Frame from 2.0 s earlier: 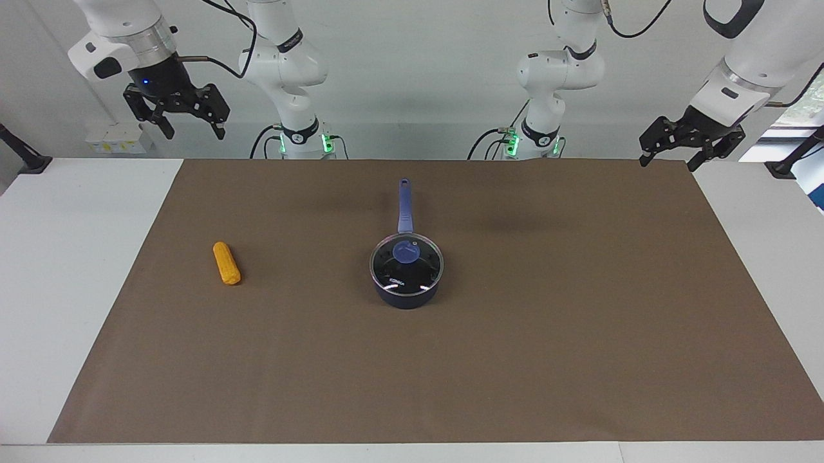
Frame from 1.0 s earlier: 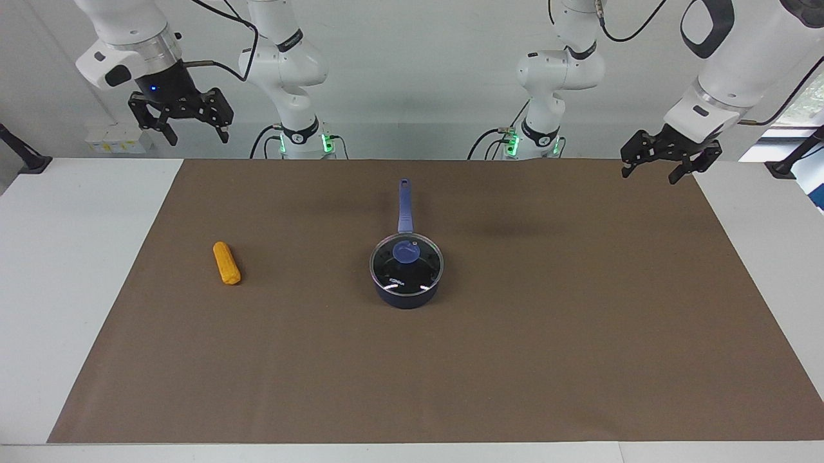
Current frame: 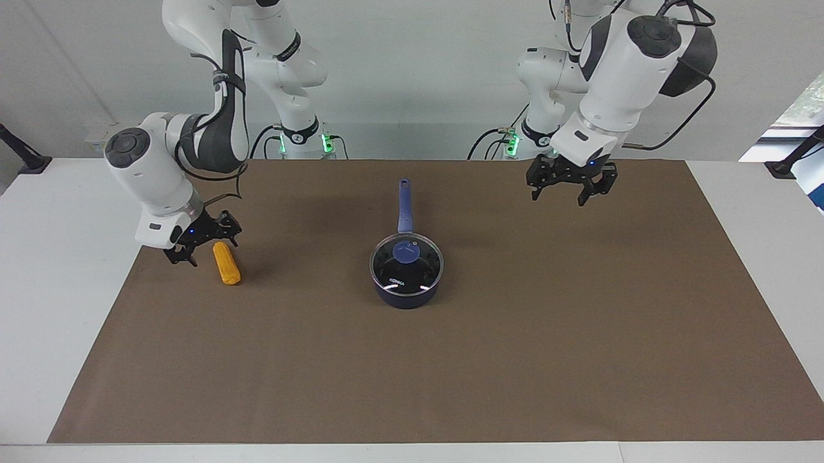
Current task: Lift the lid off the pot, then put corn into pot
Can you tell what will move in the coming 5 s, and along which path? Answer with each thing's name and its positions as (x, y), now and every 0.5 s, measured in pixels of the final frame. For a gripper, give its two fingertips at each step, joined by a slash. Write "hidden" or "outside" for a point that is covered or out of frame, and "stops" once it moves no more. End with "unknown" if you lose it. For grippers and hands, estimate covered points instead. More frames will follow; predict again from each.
yellow corn cob: (227, 264) (227, 264) (227, 264) (226, 264) (223, 265) (220, 266) (220, 264) (225, 258) (252, 247) (315, 241) (383, 249)
glass lid with blue knob: (407, 264) (407, 264) (407, 264) (407, 264) (407, 264) (407, 264) (409, 262) (415, 257) (448, 257) (509, 264) (561, 267)
robot's left gripper: (539, 197)/(582, 202) (488, 214)/(529, 216) (418, 230)/(456, 228) (395, 244)/(433, 241) (390, 250)/(427, 245) (392, 258)/(429, 253) (393, 260)/(418, 257) (393, 257)/(420, 254) (430, 250)/(458, 248) (502, 255)/(531, 256) (556, 260)/(583, 264)
robot's right gripper: (196, 263)/(233, 245) (209, 272)/(242, 253) (211, 278)/(241, 258) (222, 273)/(234, 266) (214, 273)/(227, 266) (214, 272)/(228, 266) (214, 271)/(228, 266) (213, 267)/(228, 262) (241, 245)/(257, 242) (315, 235)/(331, 234) (384, 249)/(399, 249)

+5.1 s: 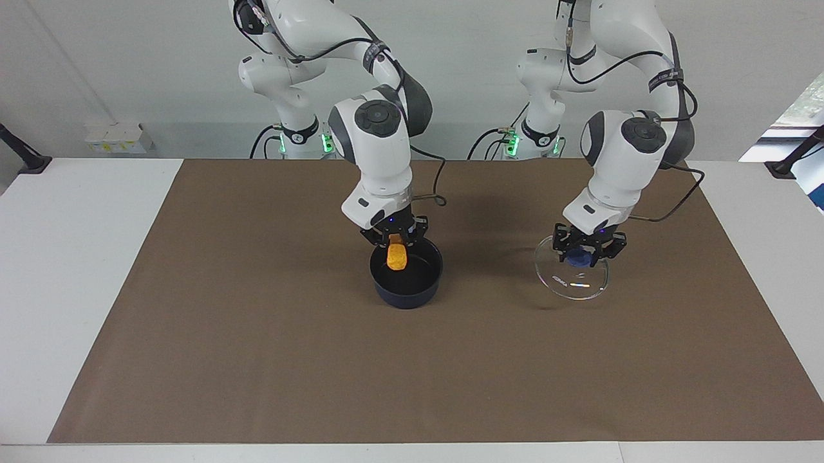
yellow corn cob: (397, 251) (411, 264) (409, 269) (408, 273) stops
glass lid with blue knob: (572, 268) (602, 270) stops
robot's left gripper: (564, 261)/(591, 265) (596, 263)/(621, 269) (596, 265)/(621, 270) (593, 263)/(629, 270) (599, 260)/(637, 265) (596, 233)/(636, 236) (606, 207)/(649, 210) (617, 195)/(661, 197) (629, 192)/(672, 192) (626, 180)/(669, 181) (625, 180)/(668, 181)
robot's right gripper: (390, 253)/(405, 252) (402, 266)/(417, 265) (401, 271)/(415, 270) (400, 275)/(415, 274) (391, 273)/(427, 270) (338, 250)/(380, 251) (254, 185)/(298, 188) (181, 127)/(228, 129) stops

